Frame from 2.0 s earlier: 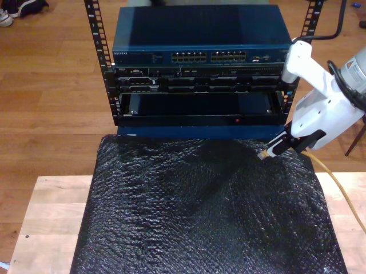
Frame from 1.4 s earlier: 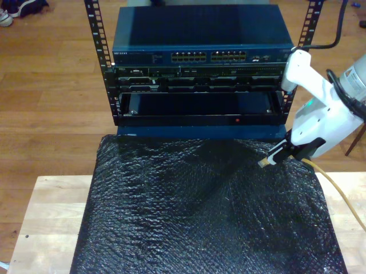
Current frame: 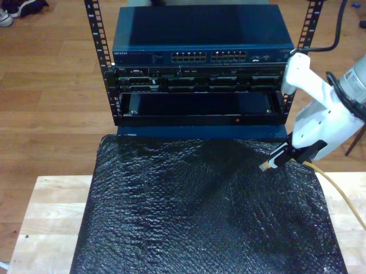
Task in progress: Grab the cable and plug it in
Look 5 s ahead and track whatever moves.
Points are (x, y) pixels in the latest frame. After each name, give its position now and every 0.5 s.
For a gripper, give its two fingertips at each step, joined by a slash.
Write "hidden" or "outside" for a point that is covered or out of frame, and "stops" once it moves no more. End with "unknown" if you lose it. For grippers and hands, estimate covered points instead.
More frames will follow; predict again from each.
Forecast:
yellow ethernet cable: (323, 174) (324, 170) (328, 162) (331, 161) (329, 154) (321, 147) (314, 154) (307, 158) (304, 160) stops
robot gripper: (272, 166)/(268, 160) (272, 159)/(268, 154) (272, 148)/(268, 142) (268, 128)/(266, 122) (266, 103)/(265, 98) (260, 86)/(259, 81) (249, 88)/(249, 86) (241, 87)/(241, 89) (234, 84)/(234, 88) (231, 75)/(232, 79) (230, 75)/(230, 79)

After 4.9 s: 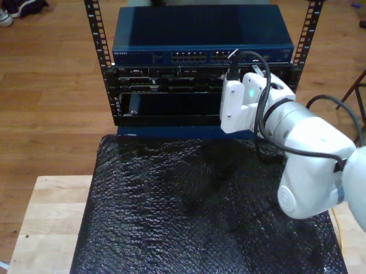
yellow ethernet cable: (305, 163) (304, 160) (302, 156) (300, 154) (300, 154) (302, 156) (303, 157) (302, 158) (301, 157) (300, 154) (300, 152)
robot gripper: (230, 77)/(230, 81) (231, 68)/(231, 73) (233, 63)/(233, 67) (239, 61)/(238, 65) (244, 61)/(243, 65) (249, 61)/(248, 65) (253, 62)/(251, 66) (249, 65)/(248, 69) (248, 62)/(247, 66) (247, 59)/(245, 63) (247, 55)/(246, 59)

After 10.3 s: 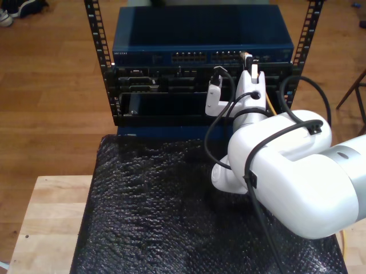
robot gripper: (247, 54)/(246, 59) (246, 54)/(245, 58) (245, 54)/(244, 58) (245, 54)/(244, 58) (245, 54)/(244, 58) (244, 53)/(243, 57) (243, 52)/(242, 56) (244, 49)/(243, 60) (247, 47)/(245, 63) (269, 56)/(266, 75) (317, 77)/(313, 97)

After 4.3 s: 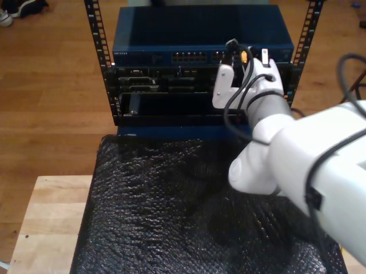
robot gripper: (250, 47)/(248, 66) (298, 69)/(294, 88) (345, 90)/(341, 110) outside outside outside outside outside outside outside outside

